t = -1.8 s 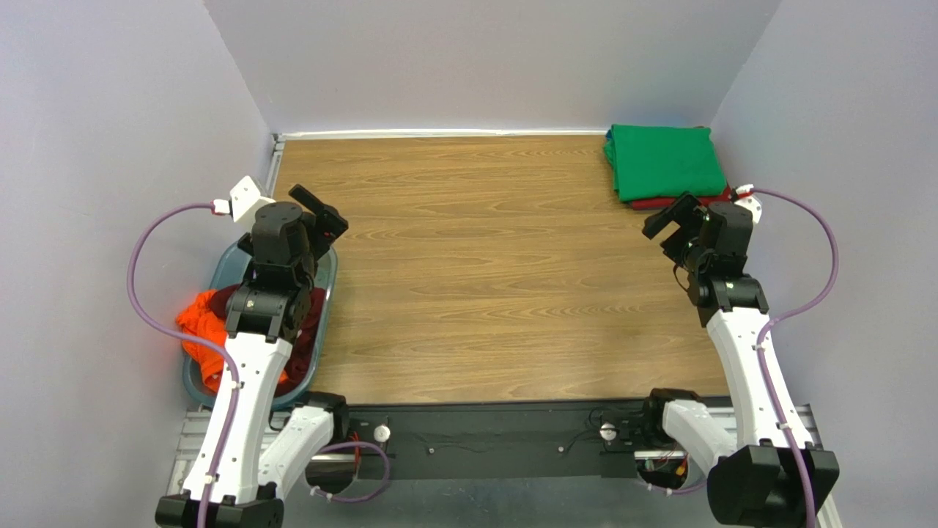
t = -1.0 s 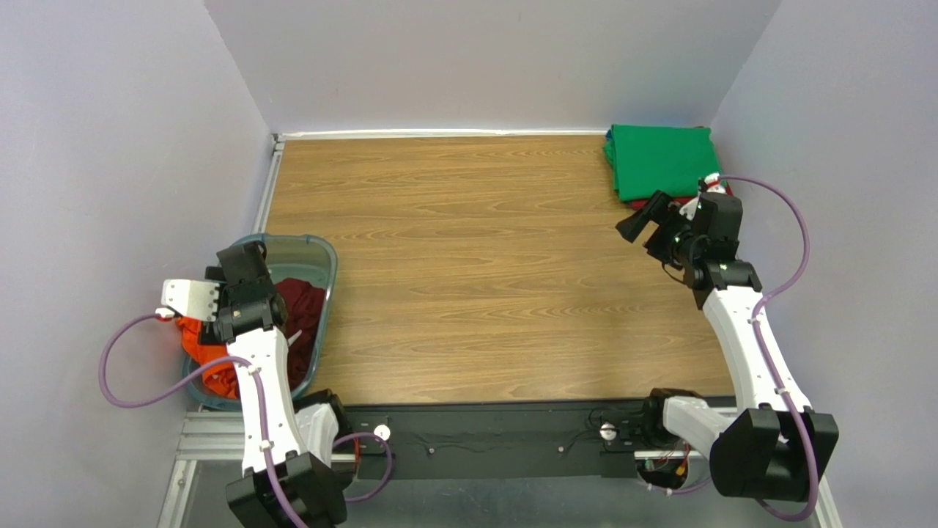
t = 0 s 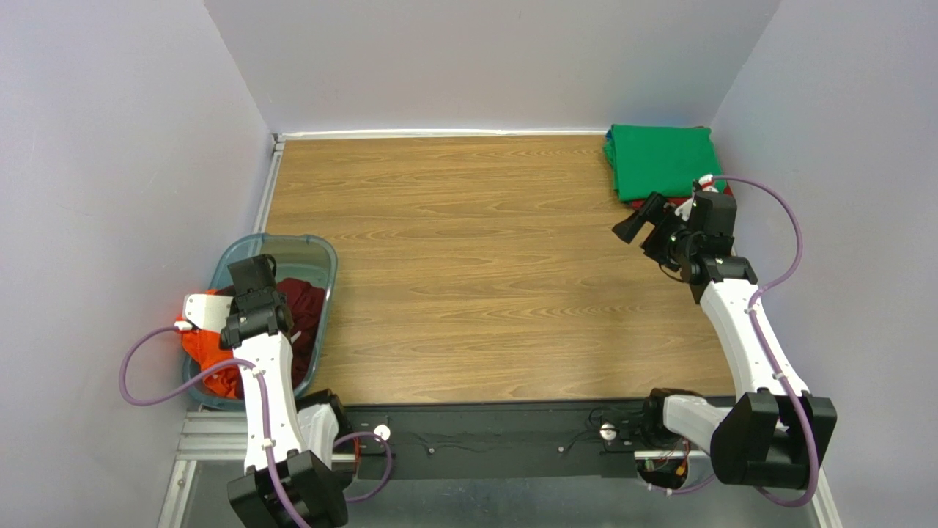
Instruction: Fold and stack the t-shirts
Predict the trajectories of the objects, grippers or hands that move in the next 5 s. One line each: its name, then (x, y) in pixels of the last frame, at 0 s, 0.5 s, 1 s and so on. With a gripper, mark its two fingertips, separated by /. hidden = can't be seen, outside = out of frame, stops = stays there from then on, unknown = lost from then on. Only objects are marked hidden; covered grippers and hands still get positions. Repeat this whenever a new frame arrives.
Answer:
maroon t-shirt: (278, 326) (278, 326) (273, 303) (267, 263) (304, 203) (423, 154) (552, 158) (531, 232) (509, 254) stops
orange t-shirt: (226, 348) (226, 348) (226, 348) (235, 348) (253, 344) (255, 340) stops
left gripper: (242, 293)/(273, 292) (252, 293)/(264, 293) (229, 243)/(241, 246) (218, 151)/(229, 158) (287, 45)/(296, 54) (418, 5)/(426, 13) (512, 41)/(518, 48) (438, 154)/(442, 161) (401, 206)/(403, 214) (400, 213)/(402, 221) (399, 214)/(401, 221)
right gripper: (616, 233)/(646, 254) (617, 233)/(646, 254) (618, 232)/(647, 253) (620, 231)/(650, 251) (625, 230)/(653, 251) (630, 230)/(657, 251) (633, 230)/(660, 251) (592, 258)/(621, 272) (550, 293)/(579, 301) (538, 308)/(557, 313) (542, 303)/(552, 307)

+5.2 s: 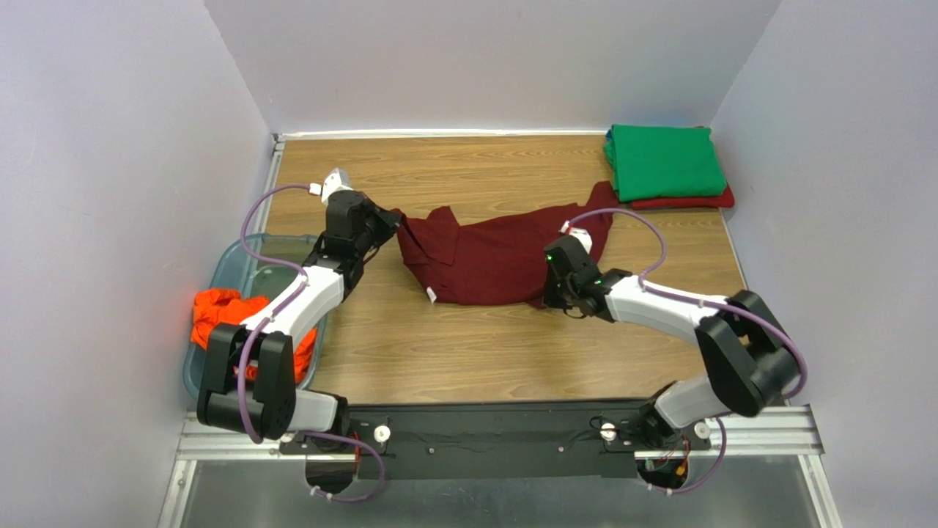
maroon t-shirt: (507, 255) (498, 261) (507, 283) (507, 291) (500, 232) (487, 153) (469, 165) (460, 188) (502, 82) (490, 202) (482, 254)
left gripper: (399, 214)/(400, 221) (385, 207)/(387, 214) (368, 223)/(368, 230) (359, 230)/(359, 237) (355, 167)/(355, 175) (305, 77)/(307, 85) (263, 47)/(268, 54) (332, 14)/(335, 22) (337, 7)/(338, 16) (339, 147)/(364, 174) (340, 195)/(378, 233)
right gripper: (547, 302)/(553, 305) (573, 289)/(579, 295) (573, 330)/(580, 335) (575, 352)/(582, 355) (596, 216)/(600, 223) (658, 103)/(661, 113) (708, 70)/(712, 81) (630, 56)/(631, 68) (672, 41)/(674, 53) (613, 226)/(635, 235) (580, 278)/(612, 286)

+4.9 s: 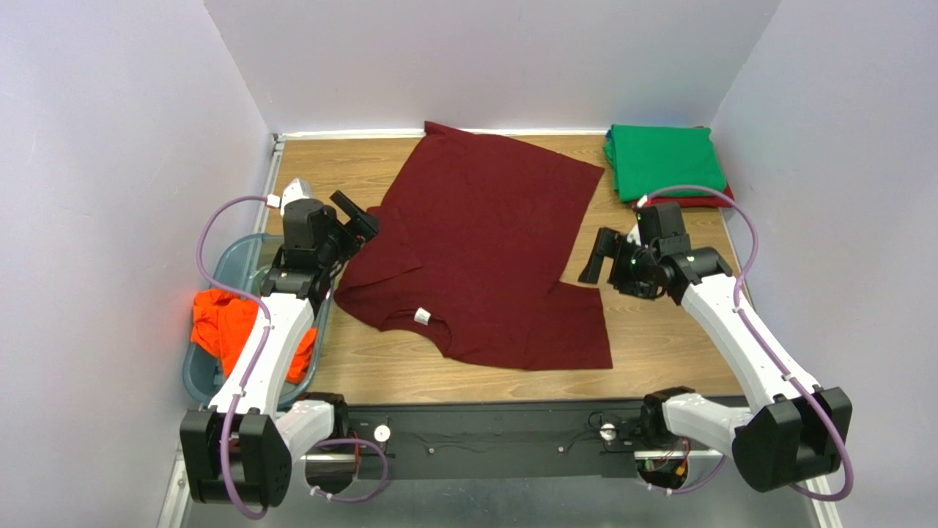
maroon t-shirt: (482, 254) (482, 254) (482, 254) (482, 254) (496, 263) (492, 275) (491, 277) (491, 278) (484, 283) (477, 287) (475, 287)
left gripper: (334, 194)/(374, 232) (385, 204)/(413, 243) (406, 210)/(428, 249) (415, 208)/(433, 247) (435, 180)/(445, 219) (442, 156)/(451, 199) (451, 222)/(460, 266) (450, 269)/(462, 312) (425, 269)/(439, 310) (421, 225)/(436, 266) (424, 201)/(435, 229)
right gripper: (583, 280)/(616, 289) (557, 259)/(588, 266) (535, 234)/(562, 239) (530, 226)/(556, 230) (537, 284)/(565, 292) (524, 308)/(553, 320) (542, 295)/(569, 308) (559, 295)/(584, 308) (566, 305)/(591, 317) (566, 298)/(591, 309) (563, 298)/(588, 305)

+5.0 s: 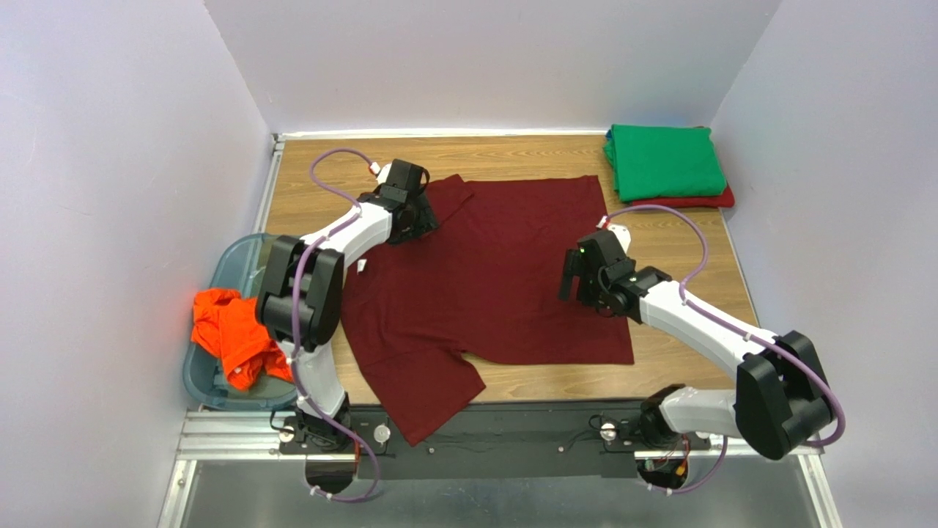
maroon t-shirt: (475, 287) (475, 287) (475, 287) (475, 287) (473, 286) (471, 279) (469, 279) (469, 279) (469, 279) (469, 279) (469, 269)
left gripper: (424, 201)/(435, 229) (428, 210)/(435, 229) (425, 221)/(430, 230) (426, 202)/(429, 210) (421, 162)/(424, 169) (394, 137)/(397, 144) (377, 83)/(403, 118) (398, 177)/(422, 217) (402, 205)/(423, 246) (412, 201)/(427, 243) (420, 184)/(433, 224)
right gripper: (563, 298)/(588, 305) (561, 299)/(586, 305) (563, 299)/(588, 305) (564, 299)/(588, 305) (564, 299)/(588, 305) (561, 301)/(586, 307) (561, 288)/(586, 295) (563, 281)/(587, 290) (559, 269)/(584, 277) (556, 247)/(581, 254) (556, 233)/(581, 241)

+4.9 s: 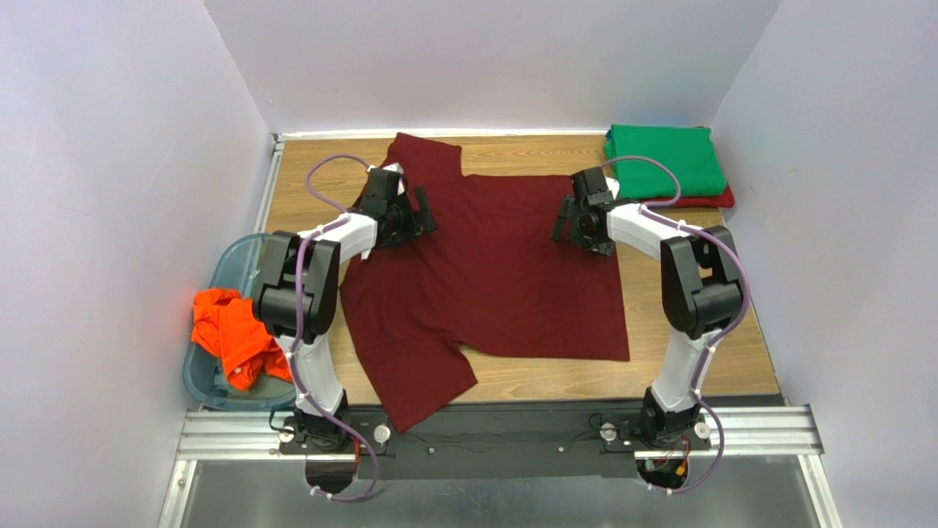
maroon t-shirt: (467, 273) (474, 251) (475, 244) stops
left gripper: (419, 188)/(432, 229) (424, 166)/(437, 206) (425, 162)/(437, 203) (413, 208)/(430, 252) (424, 295)/(406, 334) (437, 353)/(392, 389) (438, 358)/(400, 390) (432, 365)/(410, 384) (425, 367)/(414, 377) (422, 357)/(416, 365) (425, 345)/(419, 352)
right gripper: (555, 238)/(580, 245) (558, 214)/(583, 222) (558, 206)/(583, 214) (579, 218)/(606, 228) (587, 231)/(614, 241) (590, 238)/(616, 248) (593, 240)/(618, 250) (595, 242)/(619, 253) (595, 247)/(619, 258) (597, 277)/(622, 290) (599, 309)/(626, 325)

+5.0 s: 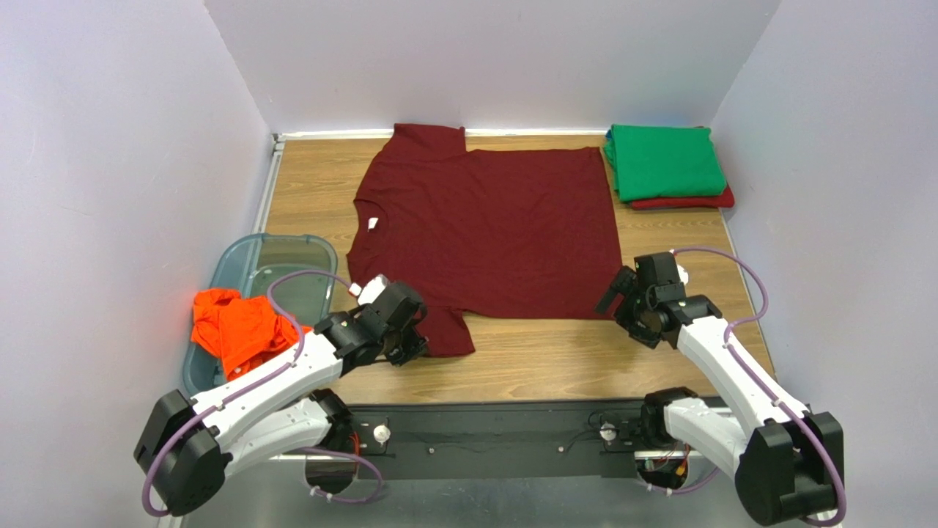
maroon t-shirt: (475, 239) (475, 239) (476, 238) (476, 236) (480, 230) (481, 224) (482, 216) (482, 212) stops
left gripper: (425, 345)/(419, 352) (425, 342)/(419, 349) (425, 337)/(419, 344) (425, 328)/(419, 335) (423, 295)/(418, 302) (420, 265)/(415, 273) (416, 234)/(411, 241) (413, 209)/(409, 216) (412, 193)/(408, 201) (416, 181)/(412, 188) (410, 163)/(420, 198)
right gripper: (599, 309)/(626, 326) (602, 314)/(626, 330) (608, 311)/(622, 322) (611, 306)/(617, 312) (611, 281)/(617, 287) (608, 258)/(614, 264) (604, 232)/(610, 238) (598, 218)/(604, 223) (592, 211)/(598, 216) (592, 210)/(598, 214) (576, 198)/(599, 211)

